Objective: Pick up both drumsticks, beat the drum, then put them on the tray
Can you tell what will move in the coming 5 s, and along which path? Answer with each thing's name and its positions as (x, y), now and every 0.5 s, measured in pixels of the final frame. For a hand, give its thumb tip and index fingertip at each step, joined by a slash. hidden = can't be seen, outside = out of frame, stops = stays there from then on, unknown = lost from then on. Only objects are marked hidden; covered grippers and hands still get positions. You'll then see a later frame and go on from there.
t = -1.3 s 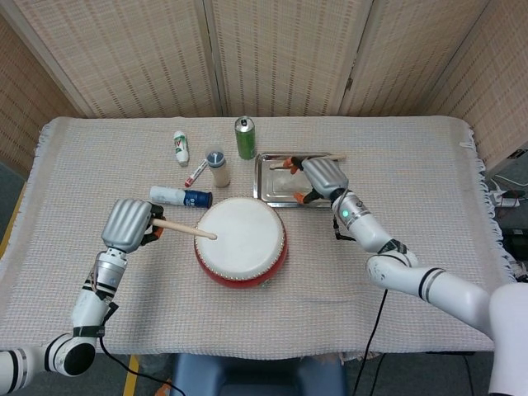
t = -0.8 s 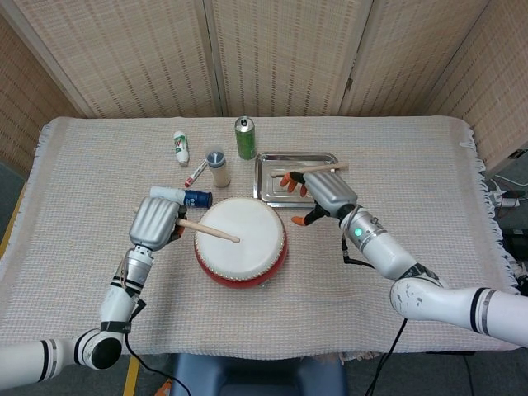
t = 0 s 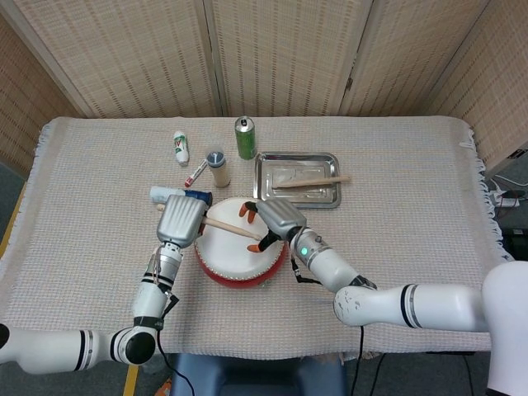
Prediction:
wooden drumstick: (210, 222) (214, 222) (215, 225) (216, 224) (219, 221) (224, 219) (243, 215) (281, 202) (304, 201) (318, 199) (309, 202)
left robot hand: (202, 229)/(205, 217) (206, 229)/(208, 217) (209, 231)/(210, 219) (211, 229)/(212, 218) (214, 229)/(218, 204) (216, 231)/(228, 182) (207, 228)/(215, 176) (183, 223)/(186, 171) (172, 222)/(172, 170) (163, 223)/(162, 171) (157, 223)/(154, 171)
right robot hand: (248, 247)/(241, 215) (229, 242)/(228, 220) (230, 243)/(226, 224) (227, 240)/(224, 221) (228, 235)/(226, 218) (230, 232)/(229, 216) (248, 227)/(247, 212) (291, 215)/(290, 199) (312, 211)/(311, 198) (327, 208)/(325, 196) (315, 211)/(314, 198)

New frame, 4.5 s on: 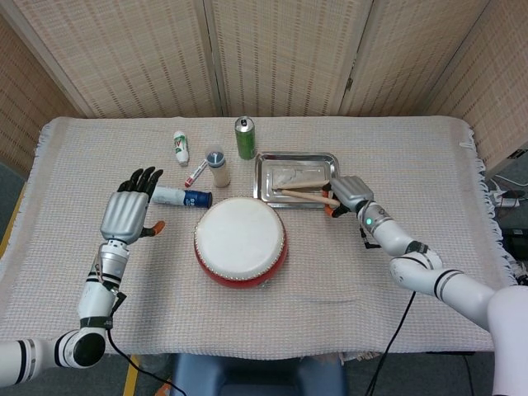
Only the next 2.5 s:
wooden drumstick: (318, 199) (309, 202) (302, 198) stops
left robot hand: (163, 223)/(162, 171) (157, 223)/(154, 171) (154, 223)/(152, 172) (153, 223)/(149, 171) (147, 222)/(143, 170) (110, 229)/(97, 176)
right robot hand: (327, 208)/(325, 196) (315, 211)/(314, 198) (314, 205)/(309, 193) (318, 200)/(308, 175) (314, 196)/(306, 165) (352, 210)/(345, 174)

